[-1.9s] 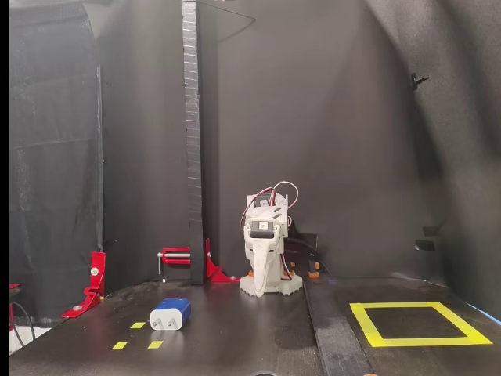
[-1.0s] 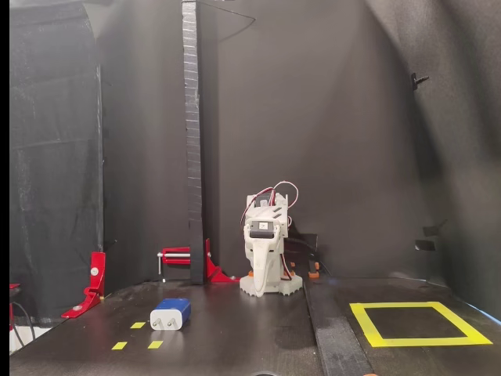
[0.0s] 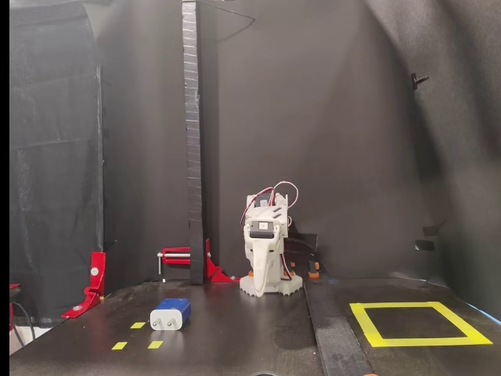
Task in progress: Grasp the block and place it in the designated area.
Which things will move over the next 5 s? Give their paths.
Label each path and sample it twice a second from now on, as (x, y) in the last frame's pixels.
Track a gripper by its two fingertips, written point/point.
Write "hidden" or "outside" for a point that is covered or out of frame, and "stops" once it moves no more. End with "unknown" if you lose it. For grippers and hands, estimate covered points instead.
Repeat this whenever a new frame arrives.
gripper: (261, 296)/(261, 296) (261, 296)/(261, 296) (258, 257)/(258, 257) (255, 209)/(255, 209) (245, 209)/(245, 209) (184, 214)/(184, 214) (155, 217)/(155, 217) (154, 217)/(154, 217) (148, 216)/(148, 216) (157, 231)/(157, 231) (174, 249)/(174, 249)

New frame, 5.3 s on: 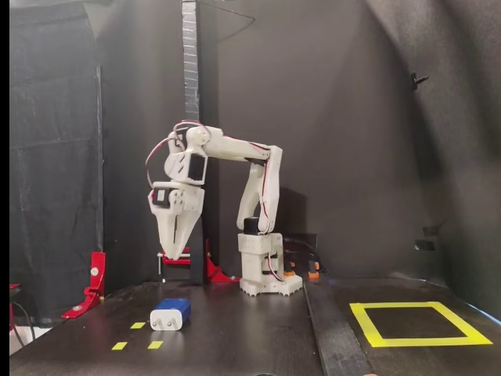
gripper: (173, 260)/(173, 260) (178, 262)/(178, 262) (166, 262)/(166, 262) (160, 266)/(160, 266) (159, 268)/(159, 268) (166, 269)/(166, 269) (160, 268)/(212, 271) (154, 272)/(207, 274) (147, 295)/(200, 296) (150, 314)/(203, 316) (151, 324)/(203, 326)

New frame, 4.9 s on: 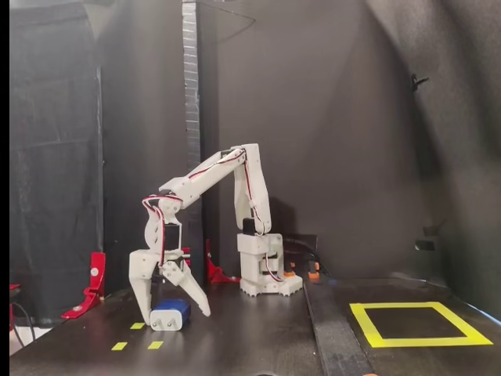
blue and white plug adapter: (171, 314) (166, 314) (165, 314) (168, 309) (166, 293) (163, 268) (165, 258) (193, 264) (236, 274) (328, 275) (378, 266)
gripper: (150, 323)/(203, 325) (153, 330)/(183, 331) (155, 331)/(184, 332) (153, 325)/(183, 325) (147, 305)/(178, 305) (147, 275)/(178, 276) (147, 269)/(178, 269) (167, 274)/(199, 274) (229, 288)/(264, 288) (314, 290)/(351, 289) (361, 279)/(396, 278)

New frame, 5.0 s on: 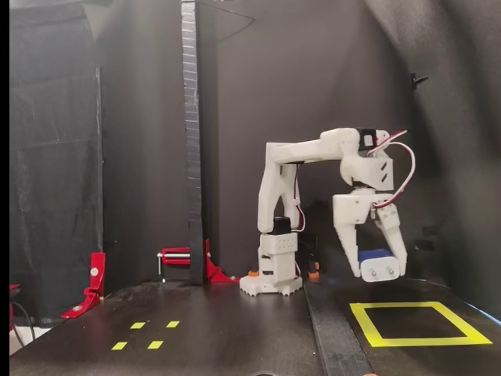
blue and white plug adapter: (378, 266) (390, 263) (395, 284) (400, 302) (404, 309) stops
gripper: (361, 279)/(396, 278) (376, 271)/(407, 271) (380, 296)/(412, 298) (386, 322)/(417, 325) (386, 323)/(419, 326) (380, 317)/(431, 323) (379, 300)/(430, 303) (371, 259)/(423, 258) (369, 259)/(414, 258) (370, 259)/(376, 259) (375, 259)/(376, 259)

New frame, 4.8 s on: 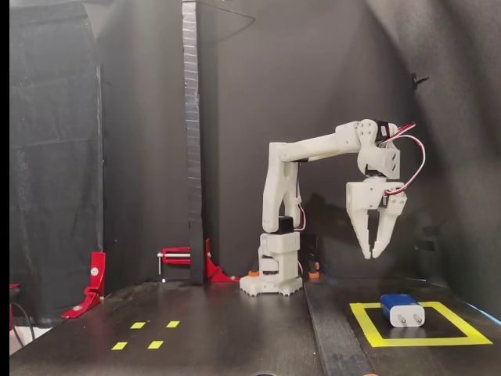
gripper: (371, 259)/(371, 259) (379, 259)/(379, 260) (373, 260)/(373, 260) (337, 270)/(337, 270) (260, 277)/(260, 277) (253, 256)/(253, 256) (247, 225)/(247, 225) (248, 213)/(248, 213) (249, 218)/(249, 218) (259, 269)/(259, 269) (264, 295)/(264, 295)

